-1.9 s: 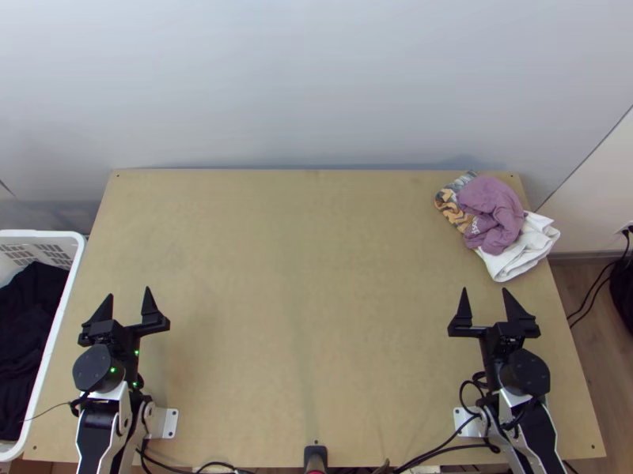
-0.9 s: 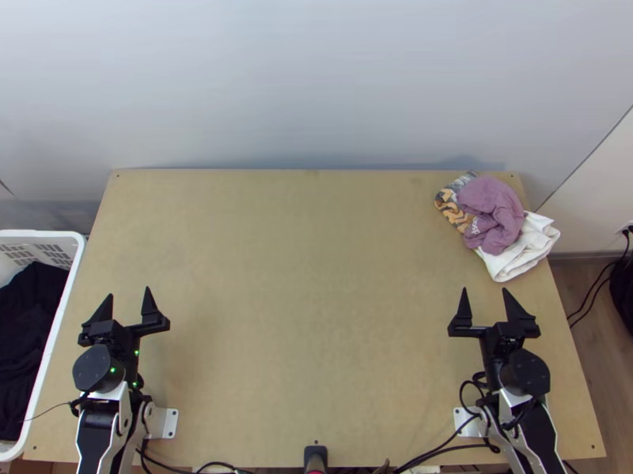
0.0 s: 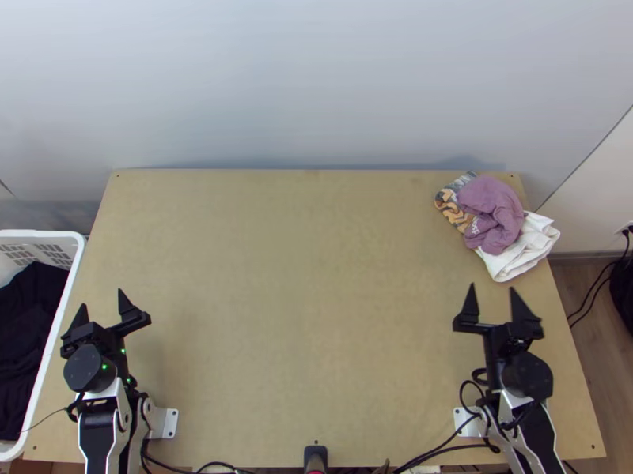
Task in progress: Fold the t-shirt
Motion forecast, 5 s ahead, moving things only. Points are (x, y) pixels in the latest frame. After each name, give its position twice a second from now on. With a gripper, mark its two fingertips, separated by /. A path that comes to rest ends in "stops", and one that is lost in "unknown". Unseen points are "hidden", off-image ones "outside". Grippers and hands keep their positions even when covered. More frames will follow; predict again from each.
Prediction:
black t-shirt: (18, 354) (18, 354) (18, 354) (18, 354) (18, 354) (18, 352) (18, 335) (18, 318) (96, 294) (185, 276) (235, 285)
robot's left gripper: (93, 306)/(129, 291) (68, 291)/(108, 274) outside/(25, 255) outside outside/(7, 356) outside outside outside (102, 194)/(102, 194) (252, 236)/(252, 236) (372, 276)/(372, 276)
robot's right gripper: (471, 282)/(512, 287) (492, 266)/(542, 270) (493, 246)/(544, 251) (488, 244)/(537, 249) (484, 247)/(533, 250) (476, 248)/(524, 250) (481, 236)/(531, 239) (495, 225)/(548, 227) (502, 219)/(557, 222) (507, 208)/(562, 214) (520, 210)/(573, 220)

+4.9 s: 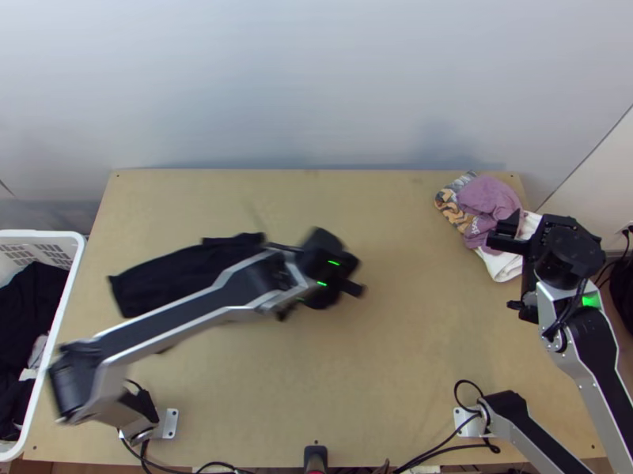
black t-shirt: (220, 281) (277, 293) (277, 293) (277, 293) (277, 293) (277, 293) (277, 293) (280, 291) (292, 283) (269, 233) (287, 190)
robot's left gripper: (345, 262)/(345, 262) (391, 286)/(419, 306) (331, 255)/(366, 276) (241, 271)/(277, 288) (188, 306)/(221, 322) (171, 328)/(203, 338) (195, 327)/(197, 328) (193, 311)/(193, 311) (175, 268)/(175, 268) (124, 189)/(124, 189) (79, 142)/(79, 142)
robot's right gripper: (517, 207)/(570, 216) (520, 215)/(570, 227) (472, 215)/(517, 220) (377, 259)/(414, 253) (329, 280)/(364, 272) (321, 285)/(354, 276) (319, 293)/(352, 283) (327, 302)/(335, 298) (340, 270)/(340, 270) (390, 186)/(390, 185) (483, 125)/(483, 124)

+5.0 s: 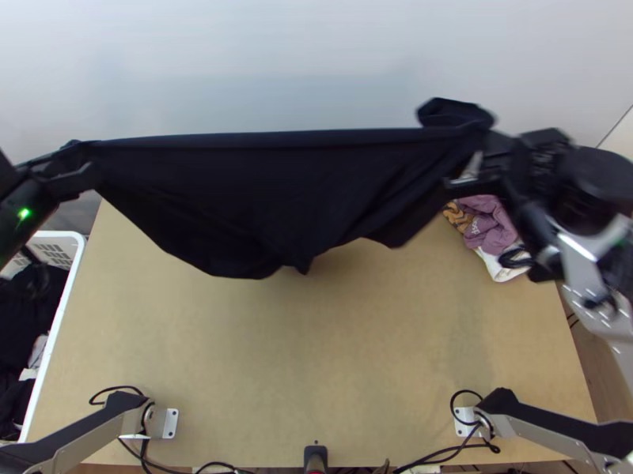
black t-shirt: (287, 190) (304, 245) (310, 283) (306, 290) (307, 288) (309, 287) (310, 286) (310, 286) (304, 289) (299, 291) (299, 291)
robot's left gripper: (79, 142)/(79, 142) (89, 172)/(89, 172) (171, 226)/(171, 226) (190, 229)/(190, 229) (205, 219)/(230, 210) (251, 274)/(280, 272) (255, 300)/(282, 303) (268, 289)/(268, 289) (216, 250)/(216, 250) (172, 247)/(172, 247) (173, 253)/(173, 253)
robot's right gripper: (483, 125)/(483, 124) (541, 153)/(541, 152) (438, 239)/(438, 239) (404, 263)/(405, 263) (398, 251)/(399, 251) (393, 238)/(393, 238) (396, 235)/(396, 235) (397, 235)/(398, 235) (370, 269)/(370, 269) (344, 309)/(352, 306) (346, 270)/(377, 267)

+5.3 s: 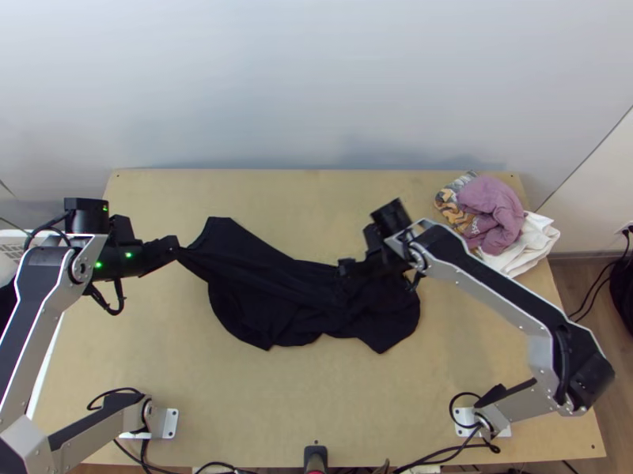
black t-shirt: (299, 291) (299, 291) (300, 270) (301, 249) (307, 242) (317, 246) (326, 250) (318, 258) (314, 258) (316, 252) (315, 265)
robot's left gripper: (176, 256)/(176, 256) (180, 257)/(180, 257) (178, 248)/(178, 248) (162, 204)/(162, 204) (121, 136)/(121, 136) (13, 95)/(13, 95) (26, 149)/(26, 149) (139, 172)/(139, 172) (180, 160)/(180, 160) (194, 144)/(194, 144) (191, 155)/(212, 143)
robot's right gripper: (334, 276)/(365, 271) (332, 298)/(355, 292) (353, 262)/(354, 262) (410, 182)/(411, 182) (489, 117)/(490, 117) (600, 107)/(600, 107) (599, 145)/(599, 145) (471, 181)/(471, 180) (439, 168)/(439, 168) (414, 160)/(415, 160) (385, 164)/(412, 169)

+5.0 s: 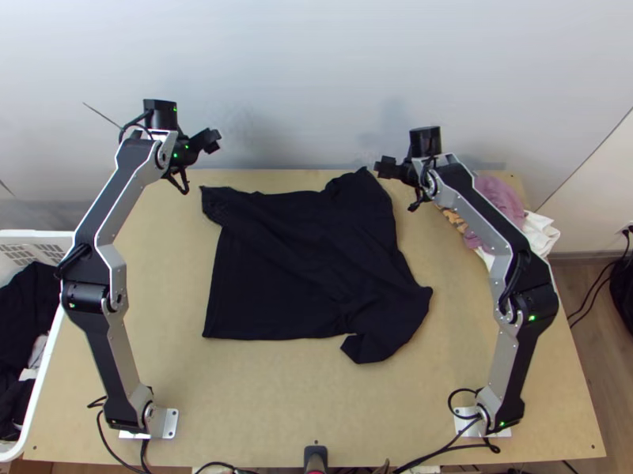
black t-shirt: (315, 265) (315, 265) (315, 265) (315, 265) (315, 265) (316, 264) (316, 263) (316, 261) (316, 260) (316, 260) (314, 244)
robot's left gripper: (191, 155)/(212, 143) (197, 184)/(229, 173) (193, 261)/(228, 257) (195, 309)/(229, 309) (204, 325)/(226, 326) (215, 323)/(215, 323) (209, 306)/(209, 306) (204, 293)/(204, 293) (204, 288)/(204, 288) (204, 287)/(204, 287) (194, 281)/(194, 281)
robot's right gripper: (385, 164)/(412, 169) (390, 158)/(424, 169) (418, 199)/(455, 207) (438, 244)/(476, 251) (442, 261)/(480, 267) (417, 292)/(455, 289) (381, 340)/(413, 329) (340, 363)/(368, 341) (333, 363)/(358, 339) (355, 339)/(359, 334) (379, 282)/(380, 282)

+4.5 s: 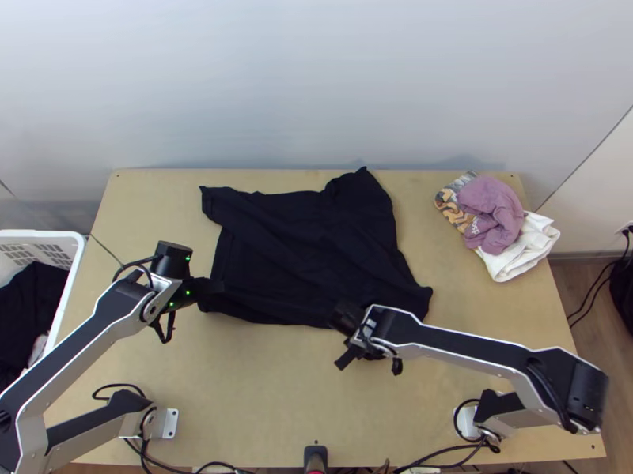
black t-shirt: (316, 260) (314, 244) (312, 228) (300, 201) (293, 185) (308, 232) (318, 281) (322, 310) (323, 310) (318, 263) (313, 255)
robot's left gripper: (204, 287)/(204, 287) (194, 281)/(194, 281) (166, 243)/(166, 243) (111, 167)/(111, 167) (9, 99)/(9, 99) outside outside outside (59, 238)/(59, 238) (122, 193)/(122, 193) (167, 172)/(167, 172)
robot's right gripper: (355, 339)/(359, 334) (379, 282)/(380, 282) (422, 228)/(423, 228) (471, 166)/(472, 165) (581, 102)/(583, 101) outside outside outside outside (505, 175)/(506, 175) (441, 150)/(442, 150)

